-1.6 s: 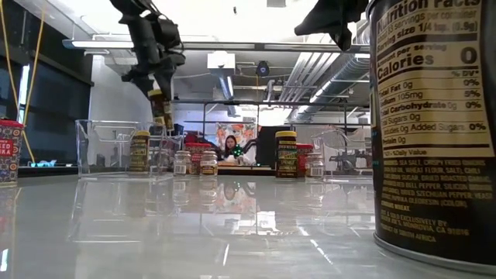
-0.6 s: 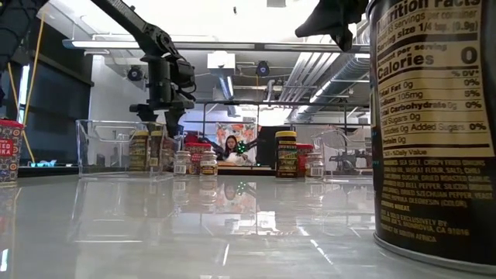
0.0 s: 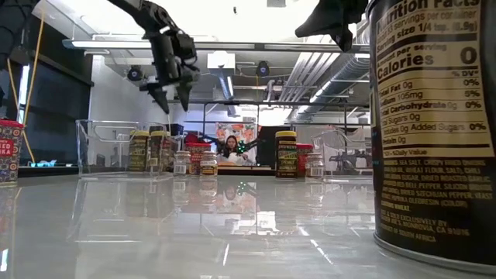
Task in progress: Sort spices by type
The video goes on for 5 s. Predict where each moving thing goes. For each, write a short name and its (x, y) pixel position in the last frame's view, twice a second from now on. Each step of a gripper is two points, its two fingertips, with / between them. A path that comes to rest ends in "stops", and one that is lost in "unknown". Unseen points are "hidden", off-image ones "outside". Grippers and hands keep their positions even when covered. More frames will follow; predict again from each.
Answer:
dark seasoning can with yellow lid: (286, 154) (286, 154) (286, 154) (286, 154) (286, 154) (286, 154) (286, 154) (287, 155) (288, 155) (270, 131) (211, 80)
robot's left gripper: (168, 111)/(185, 109) (189, 44)/(193, 22) (191, 49)/(200, 26) (248, 69)/(257, 57) (282, 120)/(293, 115) (283, 130)/(293, 125) (286, 137)/(294, 134) (285, 141)/(292, 139) (289, 143)/(296, 141) (279, 117)/(284, 113) (206, 70)/(212, 66)
robot's right gripper: (297, 34)/(297, 34) (297, 33)/(297, 33) (288, 16)/(288, 16) (293, 10)/(293, 10) (304, 31)/(311, 38) (304, 32)/(311, 41) (304, 33)/(311, 41) (304, 33)/(311, 41) (304, 33)/(311, 41) (304, 33)/(311, 41) (308, 40)/(316, 47)

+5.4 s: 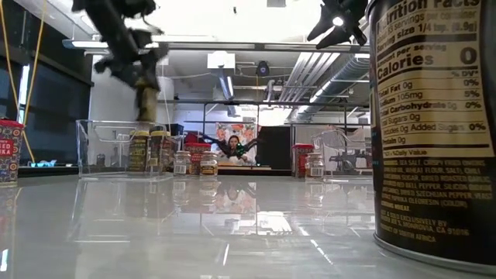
dark seasoning can with yellow lid: (146, 101) (132, 134) (131, 144) (126, 149) stops
robot's left gripper: (142, 95)/(154, 94) (129, 121)/(143, 121) (125, 129)/(139, 130) (118, 137)/(141, 139) (121, 123)/(144, 123) (131, 94)/(152, 90) (168, 66)/(183, 54) (265, 40)/(252, 9) (346, 18)/outside (399, 1)/outside outside
robot's right gripper: (308, 41)/(316, 49) (303, 46)/(311, 53) (298, 52)/(306, 60) (298, 52)/(306, 60) (298, 52)/(306, 60) (299, 52)/(306, 59) (293, 37)/(300, 46) (293, 16)/(299, 28) outside/(304, 0) outside outside/(307, 4)

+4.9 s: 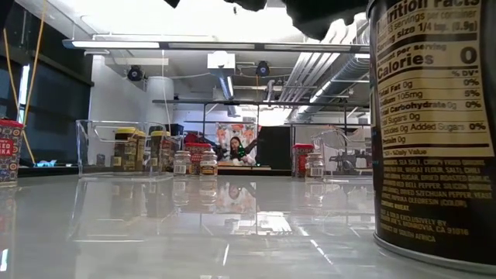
dark seasoning can with yellow lid: (443, 122) (453, 123) (463, 124) (464, 124) (462, 125) (463, 126) (465, 126) (307, 108) (193, 91) (147, 124) (150, 141)
robot's left gripper: outside outside (463, 3)/outside outside (483, 5)/outside (487, 68)/outside (494, 63)/outside (315, 97)/(309, 87) (178, 71)/(187, 68) (143, 112)/(157, 111) (147, 126)/(161, 125)
robot's right gripper: outside/(307, 4) outside/(307, 5) outside/(308, 7) outside/(308, 9) outside/(309, 9) outside/(309, 10) outside/(309, 10) outside/(309, 10) outside/(308, 8) (306, 1)/(311, 15) (306, 2)/(311, 15)

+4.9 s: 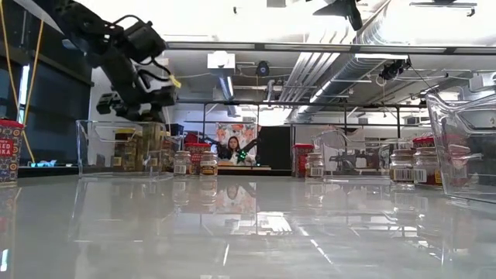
dark seasoning can with yellow lid: (150, 139) (150, 145) (150, 146) (149, 149) stops
robot's left gripper: (147, 124)/(161, 123) (146, 131)/(162, 131) (146, 132)/(162, 131) (149, 135)/(165, 134) (142, 135)/(164, 135) (146, 125)/(168, 121) (159, 98)/(177, 87) outside outside outside outside
robot's right gripper: (306, 2)/(311, 16) (306, 1)/(310, 15) (306, 1)/(310, 15) (306, 0)/(310, 14) outside/(308, 9) outside/(307, 8) outside/(307, 8) outside/(307, 8) outside outside/(283, 6) outside/(287, 15)

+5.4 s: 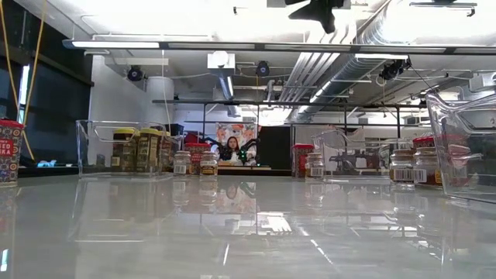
dark seasoning can with yellow lid: hidden hidden hidden hidden hidden hidden (139, 59) (122, 111) (129, 105) (119, 118) (120, 132)
robot's left gripper: outside outside outside outside outside outside (142, 55)/(149, 50) (124, 104)/(129, 106) (133, 98)/(135, 98) (129, 111)/(122, 111) (138, 126)/(131, 125)
robot's right gripper: (287, 4)/(288, 18) (288, 6)/(290, 20) (287, 8)/(289, 22) (286, 12)/(287, 25) (286, 12)/(288, 25) (286, 13)/(288, 26) (288, 15)/(290, 29) (287, 9)/(289, 24) stops

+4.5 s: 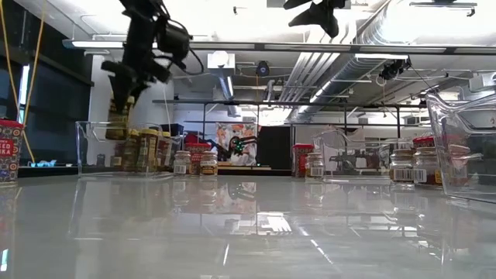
dark seasoning can with yellow lid: (119, 118) (120, 132) (114, 144) (114, 148) (117, 149) (121, 149) (123, 150) stops
robot's left gripper: (129, 111)/(122, 111) (138, 126)/(131, 125) (119, 139)/(113, 138) (123, 139)/(118, 139) (123, 139)/(117, 139) (124, 137)/(116, 137) (157, 113)/(155, 114) (167, 113)/(170, 113) (165, 113)/(165, 113) (190, 97)/(190, 97) (190, 98)/(190, 98)
robot's right gripper: (285, 9)/(288, 24) (285, 8)/(288, 24) (285, 8)/(289, 24) (285, 8)/(289, 24) (285, 8)/(289, 24) (285, 8)/(289, 24) (285, 8)/(289, 24) (285, 8)/(289, 24) (285, 9)/(289, 25) (297, 24)/(302, 36) (307, 47)/(307, 47)

